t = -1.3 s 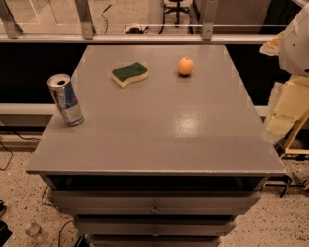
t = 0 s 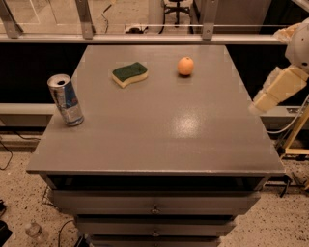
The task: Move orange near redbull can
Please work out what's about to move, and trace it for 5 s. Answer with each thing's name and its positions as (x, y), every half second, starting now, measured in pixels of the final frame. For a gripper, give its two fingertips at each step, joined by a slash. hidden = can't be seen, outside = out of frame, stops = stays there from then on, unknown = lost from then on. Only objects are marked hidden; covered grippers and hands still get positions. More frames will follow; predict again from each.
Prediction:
orange: (185, 66) (185, 66) (185, 66) (185, 66) (185, 66) (185, 66) (185, 66) (185, 66) (185, 66) (180, 67) (178, 68)
robot gripper: (253, 110)/(276, 35) (239, 92)/(272, 31) (225, 75)/(268, 27) (213, 74)/(256, 32) (200, 72)/(243, 38) (186, 71)/(224, 44) (179, 71)/(214, 48) (171, 74)/(204, 53) (166, 74)/(191, 57) (168, 71)/(180, 61) (168, 70)/(175, 63)

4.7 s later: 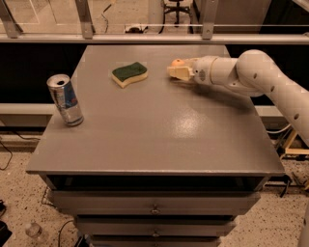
orange: (178, 68) (177, 68) (177, 68) (175, 64) (176, 57) (168, 59) (154, 68) (134, 84) (116, 99) (106, 113) (101, 118)
robot gripper: (169, 70)/(176, 63) (168, 70)/(175, 63) (168, 70)/(174, 63) (166, 67)/(172, 59) (166, 61)/(172, 52) (157, 65)/(164, 55) (141, 74)/(150, 63) (121, 90)/(131, 78) (103, 106)/(113, 93) (94, 120)/(102, 106) (89, 126)/(98, 111)

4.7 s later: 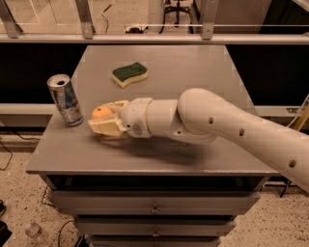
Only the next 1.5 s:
orange: (102, 117) (100, 118) (97, 120) (95, 121)
robot gripper: (90, 125)/(99, 110) (88, 126)/(97, 112) (85, 128)/(95, 113) (84, 129)/(94, 113)

